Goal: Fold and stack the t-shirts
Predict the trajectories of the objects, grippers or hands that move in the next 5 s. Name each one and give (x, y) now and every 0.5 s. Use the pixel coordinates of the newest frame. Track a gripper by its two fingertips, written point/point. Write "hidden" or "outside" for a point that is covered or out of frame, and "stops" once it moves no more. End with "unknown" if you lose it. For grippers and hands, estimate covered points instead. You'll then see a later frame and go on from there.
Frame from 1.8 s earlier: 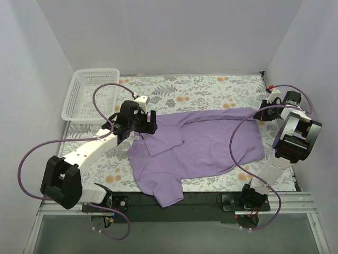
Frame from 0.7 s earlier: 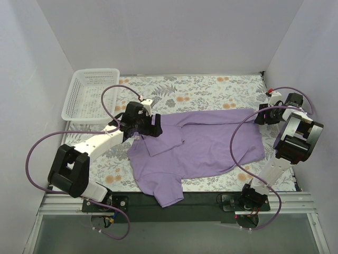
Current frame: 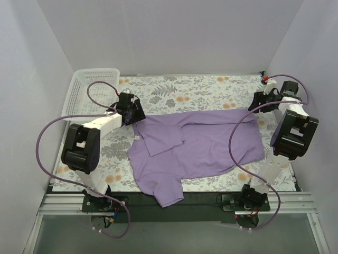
purple t-shirt: (193, 148) (193, 148) (193, 148) (193, 147) (192, 146) (191, 140) (191, 134) (191, 131) stops
robot's left gripper: (134, 121)/(144, 117) (134, 119)/(142, 116) (137, 116)/(141, 115) (138, 114)/(139, 113) (138, 110)/(139, 110) (138, 105)/(139, 105) (140, 95)/(144, 93) (133, 84)/(147, 80) (139, 139)/(149, 134) (138, 141)/(148, 138) (138, 141)/(148, 139)
robot's right gripper: (249, 109)/(258, 108) (249, 108)/(257, 107) (249, 106)/(257, 105) (248, 107)/(255, 107) (249, 110)/(254, 110) (251, 105)/(251, 105) (250, 96)/(254, 97) (248, 102)/(260, 100) (228, 142)/(234, 134) (243, 133)/(252, 130) (249, 133)/(257, 133)

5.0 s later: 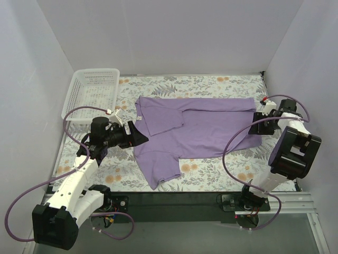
robot's left gripper: (138, 141)/(148, 139) (138, 141)/(148, 139) (138, 141)/(148, 139) (138, 141)/(148, 139) (143, 147)/(150, 143) (148, 178)/(158, 172) (145, 186)/(156, 179) (148, 190)/(155, 186) (152, 188)/(156, 185) stops
robot's right gripper: (249, 133)/(257, 133) (250, 130)/(257, 127) (250, 134)/(254, 128) (250, 135)/(250, 133) (249, 133)/(249, 133) (247, 136)/(247, 136) stops

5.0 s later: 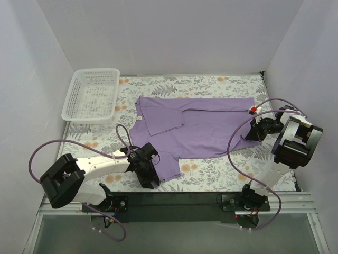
purple t-shirt: (191, 131) (191, 131) (191, 131) (191, 131) (192, 130) (193, 128) (195, 125) (195, 121) (196, 119) stops
robot's left gripper: (152, 188)/(158, 185) (152, 191)/(155, 191) (152, 191)/(154, 190) (146, 178)/(147, 178) (147, 159)/(148, 158) (144, 137)/(145, 136) (141, 122)/(142, 122) (138, 113)/(139, 112) (137, 107)/(138, 106) (137, 104)/(138, 103) (139, 102)/(140, 102)
robot's right gripper: (246, 138)/(246, 138) (245, 137)/(245, 137) (245, 137)/(245, 137) (245, 137)/(245, 137) (249, 135)/(249, 135) (254, 135)/(254, 135) (258, 131)/(258, 131) (258, 128)/(258, 128) (259, 125)/(259, 125) stops

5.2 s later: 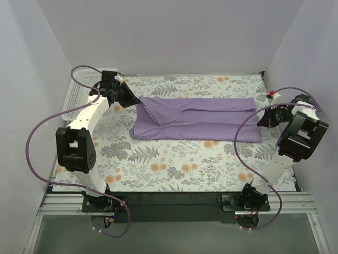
robot's left gripper: (139, 102)/(140, 101) (140, 99)/(141, 98) (141, 100)/(142, 99) (142, 95)/(143, 94) (144, 94)/(145, 94) (147, 89)/(148, 89) (149, 90)/(151, 89) (129, 87)/(142, 79) (115, 126)/(129, 120) stops
robot's right gripper: (258, 124)/(258, 124) (257, 122)/(257, 122) (256, 120)/(262, 119) (253, 120)/(259, 117) (251, 120)/(257, 117) (250, 121)/(257, 118) (246, 121)/(253, 118) (209, 121)/(212, 110) (162, 116)/(163, 109) (162, 119)/(164, 113) (162, 121)/(164, 115)

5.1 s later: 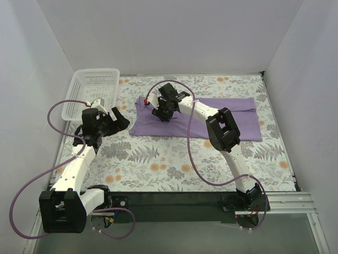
robot's left gripper: (116, 127)/(129, 121) (116, 127)/(129, 121) (116, 127)/(129, 121) (116, 127)/(130, 122) (124, 131)/(135, 127) (124, 130)/(135, 126) (121, 129)/(133, 125) (121, 128)/(133, 124) (126, 117)/(135, 114) (134, 118)/(142, 117) (135, 121)/(141, 121)
robot's right gripper: (162, 121)/(164, 115) (163, 118)/(163, 118) (169, 107)/(169, 107) (175, 102)/(185, 91) (182, 111)/(188, 96) (213, 144)/(220, 131) (215, 142)/(222, 130) (215, 142)/(222, 130) (220, 141)/(228, 130) (227, 138)/(237, 130) (230, 137)/(240, 130)

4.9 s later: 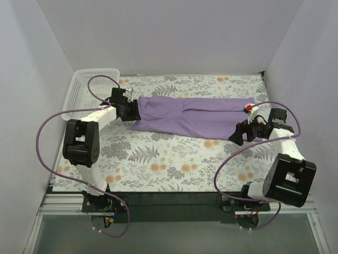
robot's left gripper: (134, 119)/(141, 119) (138, 122)/(140, 122) (139, 122)/(140, 122) (140, 124)/(141, 124) (140, 124)/(141, 124) (140, 124)/(141, 124) (140, 125)/(141, 124) (140, 125)/(141, 124) (140, 123)/(141, 123) (138, 124)/(139, 124) (134, 128)/(135, 128)
robot's right gripper: (229, 138)/(239, 130) (237, 131)/(248, 126) (250, 122)/(260, 121) (255, 128)/(261, 128) (256, 130)/(260, 130) (255, 132)/(259, 132) (256, 132)/(258, 132) (257, 132)/(257, 132) (259, 132)/(259, 132) (261, 134)/(261, 134) (262, 134)/(262, 134)

